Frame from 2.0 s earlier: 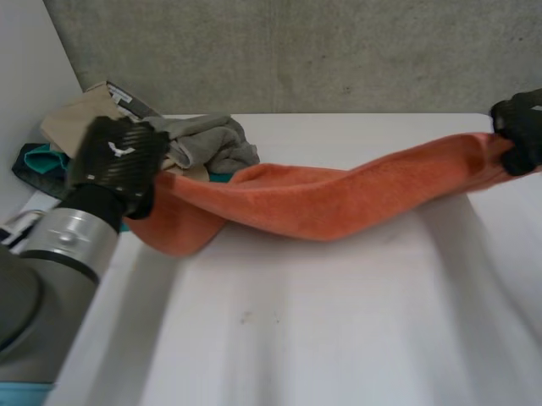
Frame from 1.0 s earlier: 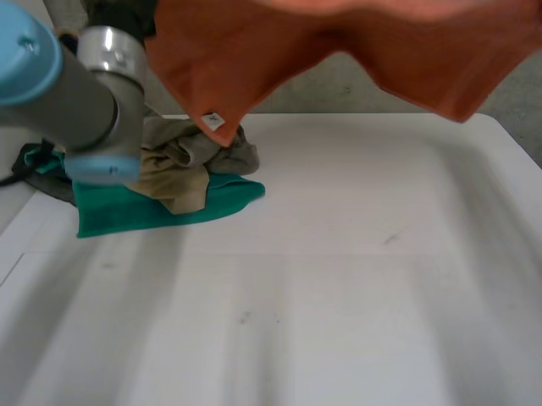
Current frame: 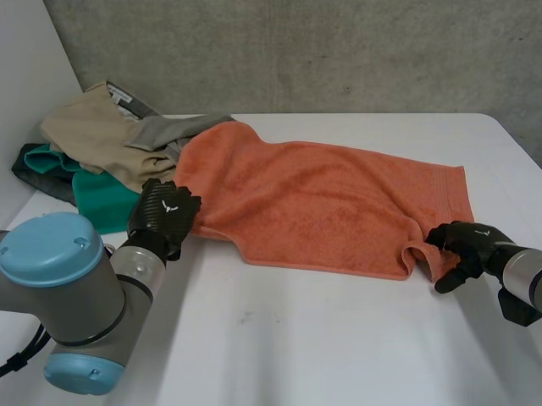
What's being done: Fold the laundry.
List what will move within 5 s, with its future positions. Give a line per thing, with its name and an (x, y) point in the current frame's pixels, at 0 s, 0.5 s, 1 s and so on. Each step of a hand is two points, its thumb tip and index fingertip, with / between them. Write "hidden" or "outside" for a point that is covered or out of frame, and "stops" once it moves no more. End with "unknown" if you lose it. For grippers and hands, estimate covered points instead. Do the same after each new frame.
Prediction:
orange towel: (320, 205) (320, 202) (321, 203) (321, 162) (319, 93) (320, 104) (327, 238) (339, 270) (333, 245) (319, 235) (323, 236)
left robot hand: (185, 230)/(194, 217) (183, 225)/(193, 210) (180, 219)/(190, 205) outside outside outside (158, 393)/(168, 377) (187, 294)/(195, 279) (206, 202)/(211, 178) (201, 188)/(204, 150) (196, 200)/(204, 158)
right robot hand: (440, 288)/(429, 241) (439, 256)/(433, 230) (457, 250)/(451, 231) outside outside outside (539, 321)/(521, 305) (517, 267)/(500, 250) (480, 209)/(462, 178) (485, 219)/(459, 166) (470, 258)/(439, 204)

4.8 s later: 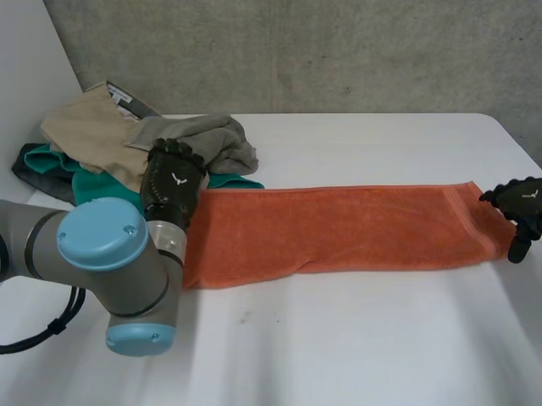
orange towel: (322, 233) (325, 241) (329, 249) (330, 252) (312, 258) (296, 256) (295, 257) (295, 258) (302, 252) (386, 203) (490, 164)
left robot hand: (196, 196)/(202, 161) (194, 207)/(205, 155) (192, 217)/(208, 149) (256, 230)/(285, 153) (231, 239)/(263, 156) (229, 220)/(254, 135) (237, 244)/(262, 161) (245, 265)/(272, 182) (256, 265)/(292, 177) (275, 246)/(314, 156) (303, 237)/(348, 144)
right robot hand: (514, 258)/(482, 199) (403, 259)/(376, 213) (292, 260)/(269, 227) (390, 280)/(355, 213) (369, 237)/(338, 198) (323, 240)/(292, 160) (352, 254)/(328, 179) (365, 274)/(348, 205) (334, 285)/(321, 232) (419, 192)/(412, 165) (519, 161)/(522, 140)

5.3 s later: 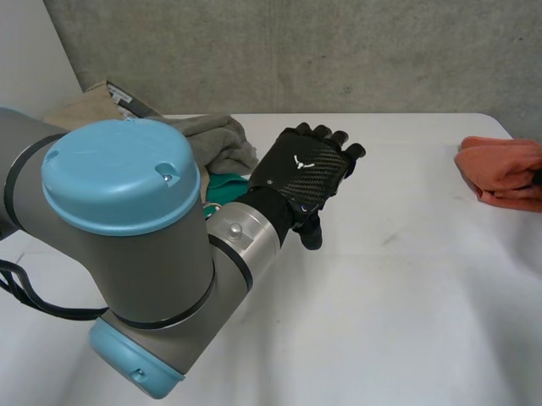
gray towel: (200, 144) (200, 144) (230, 141) (261, 138) (329, 240) (322, 244) stops
beige shorts: (119, 144) (119, 144) (119, 144) (119, 144) (119, 144) (119, 144) (95, 124) (98, 125) (91, 123) (79, 117) (94, 131)
green towel: (142, 193) (142, 193) (142, 193) (142, 193) (142, 193) (142, 193) (129, 188) (126, 188) (103, 181) (82, 177) (97, 189)
black garment: hidden hidden hidden (64, 173) (64, 173) (64, 173) hidden hidden (75, 173) (97, 175) hidden
left robot hand: (313, 245)/(361, 151) (201, 141)/(217, 53) (244, 128)/(258, 72) (288, 114)/(299, 91) (333, 226)/(348, 153) (185, 203)/(207, 154) (108, 159)/(108, 130) (129, 172)/(133, 140) (130, 186)/(135, 154) (89, 168)/(91, 130) (159, 223)/(180, 173)
right robot hand: (536, 178)/(540, 161) (469, 182)/(458, 107) (467, 214)/(449, 139) (465, 247)/(440, 171) (438, 259)/(413, 183) (375, 318)/(331, 248) (381, 318)/(337, 247) (381, 319)/(337, 248) (381, 320)/(337, 249) (387, 308)/(342, 235) (404, 300)/(355, 226)

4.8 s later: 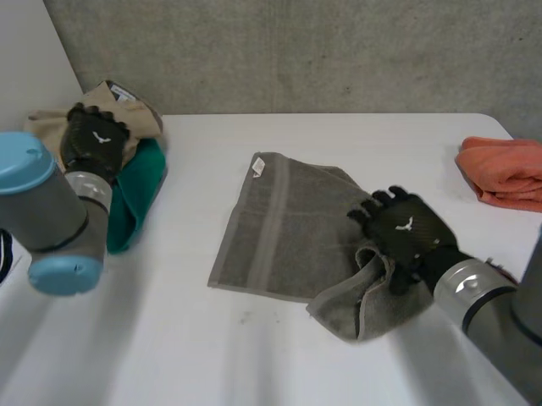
gray towel: (322, 244) (322, 244) (328, 242) (334, 240) (339, 230) (344, 209) (346, 196) (343, 195) (340, 195) (361, 223) (346, 95)
left robot hand: (114, 176)/(126, 132) (225, 293)/(260, 233) (232, 267)/(258, 224) (238, 241)/(255, 214) (231, 216)/(242, 198) (202, 193)/(212, 173) (177, 175)/(186, 153) (157, 164)/(166, 142) (137, 152)/(146, 130) (133, 170)/(143, 148) outside
right robot hand: (397, 288)/(351, 214) (413, 318)/(361, 244) (413, 315)/(363, 242) (413, 313)/(365, 240) (425, 280)/(383, 217) (456, 203)/(426, 162) (480, 155)/(458, 127) (494, 153)/(475, 125) (508, 150)/(491, 122) (523, 166)/(504, 142) outside

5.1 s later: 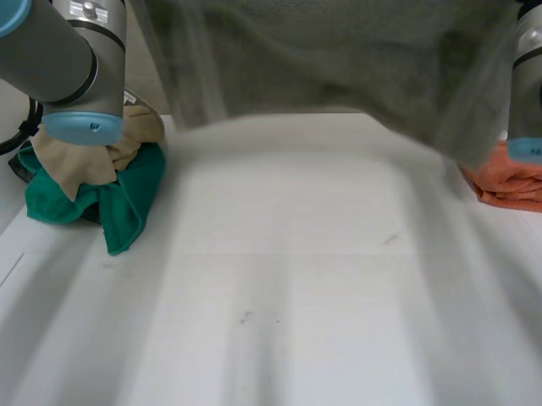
gray towel: (339, 59) (309, 195) (326, 205) (339, 266) (322, 251) (325, 246) (324, 245) (326, 247) (330, 251) (337, 251) (305, 260)
left robot hand: outside (173, 195)/(180, 177) (172, 201)/(180, 183) (147, 328)/(158, 309) (159, 232)/(167, 215) (170, 226)/(182, 165) (171, 253)/(189, 181) (179, 252)/(200, 175) (190, 241)/(211, 161) (251, 249)/(276, 173) (197, 229)/(219, 142)
right robot hand: outside (440, 217)/(425, 188) (472, 247)/(467, 232) (540, 296)/(532, 277) (467, 216)/(454, 198) (483, 207)/(464, 152) (510, 243)/(493, 209) (416, 262)/(395, 230) (289, 275)/(264, 236) (437, 272)/(418, 243) (273, 292)/(233, 239)

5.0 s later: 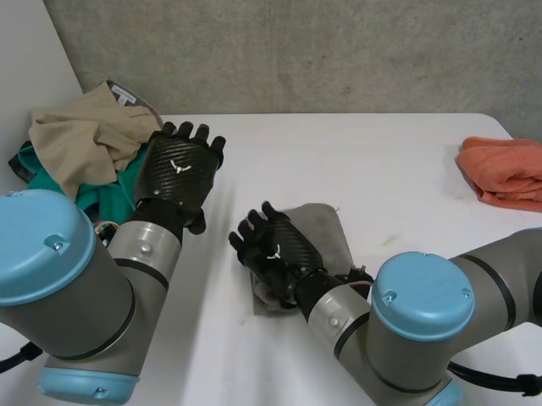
gray towel: (305, 260) (305, 260) (305, 260) (302, 260) (300, 252) (299, 245) (341, 218) (451, 178) (517, 155) stops
left robot hand: (197, 229)/(219, 142) (287, 275)/(304, 203) (266, 250)/(283, 163) (269, 256)/(299, 170) (268, 262)/(296, 176) (267, 264)/(297, 177) (270, 257)/(300, 167) (279, 241)/(312, 148) (290, 236)/(327, 140) (322, 239)/(375, 126) (122, 138)/(129, 51)
right robot hand: (273, 292)/(233, 239) (346, 271)/(324, 203) (357, 261)/(330, 196) (320, 304)/(291, 241) (318, 298)/(290, 238) (315, 284)/(289, 232) (310, 258)/(290, 220) outside outside outside (420, 193)/(392, 106)

